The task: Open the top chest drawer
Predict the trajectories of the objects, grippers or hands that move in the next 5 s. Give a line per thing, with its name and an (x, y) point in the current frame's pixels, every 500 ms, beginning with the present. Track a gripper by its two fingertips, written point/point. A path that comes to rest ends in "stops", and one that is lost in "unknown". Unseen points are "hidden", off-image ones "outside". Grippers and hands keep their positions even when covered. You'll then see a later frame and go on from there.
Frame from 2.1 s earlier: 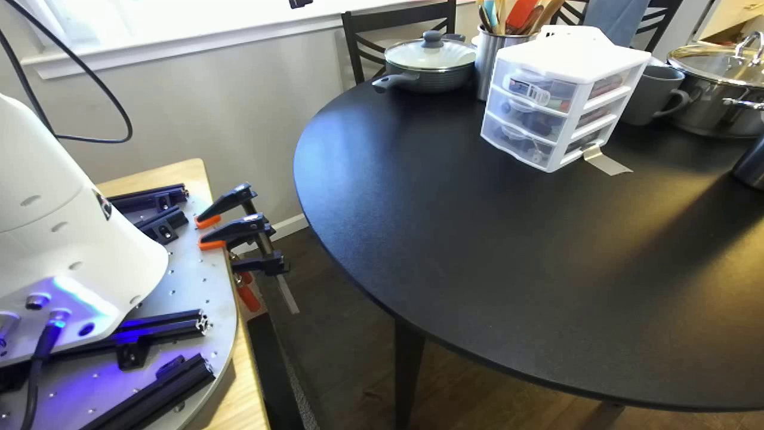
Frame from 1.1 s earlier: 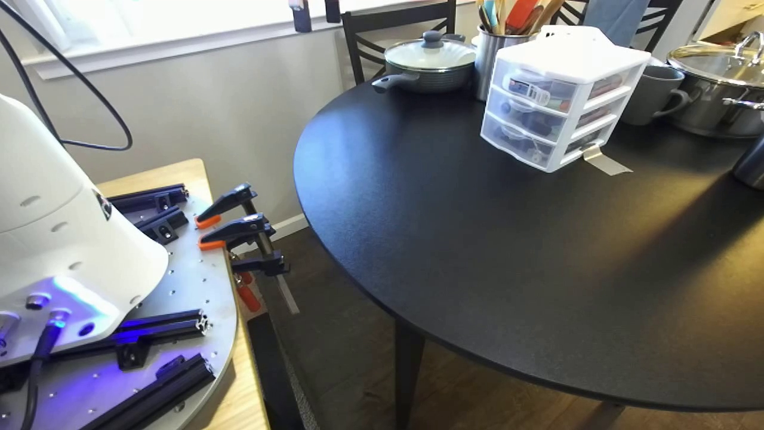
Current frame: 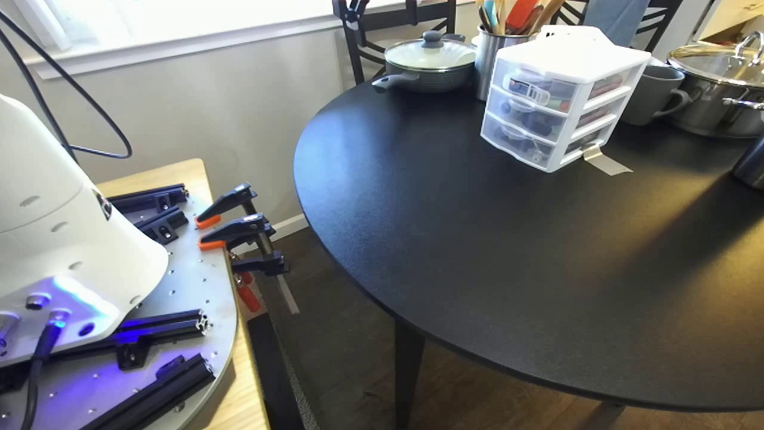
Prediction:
gripper: (365, 45)/(412, 26) (388, 65)/(435, 35) (404, 50)/(446, 4) (411, 42)/outside (400, 46)/(444, 8) (402, 67)/(443, 28) (426, 82)/(459, 36) (453, 86)/(482, 35) (477, 105)/(505, 52) (500, 93)/(526, 38) (514, 99)/(540, 46)

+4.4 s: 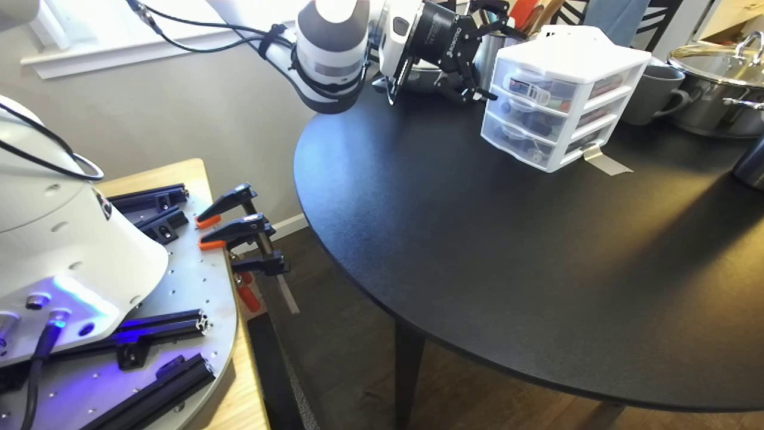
clear plastic drawer: (561, 76) (561, 76) (561, 76) (561, 76) (560, 76) (550, 78) (534, 83) (523, 86) (519, 88) stops
gripper: (495, 97)/(522, 43) (513, 97)/(539, 43) (516, 94)/(534, 58) (526, 82)/(533, 67) (525, 82)/(528, 76) (510, 82)/(513, 77) (490, 85)/(493, 80) (479, 89)/(482, 84) (466, 87)/(470, 82) (445, 85)/(445, 84) (419, 99)/(431, 86)

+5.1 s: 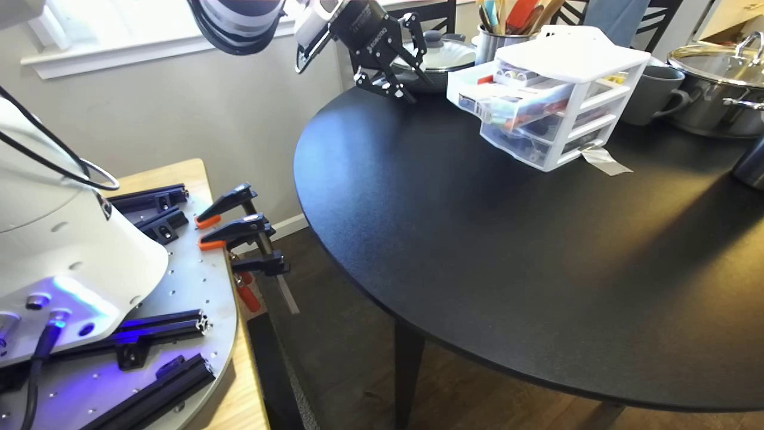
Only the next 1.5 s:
gripper: (414, 101)/(428, 85) (384, 106)/(420, 79) (375, 81)/(422, 59) (374, 67)/(422, 46)

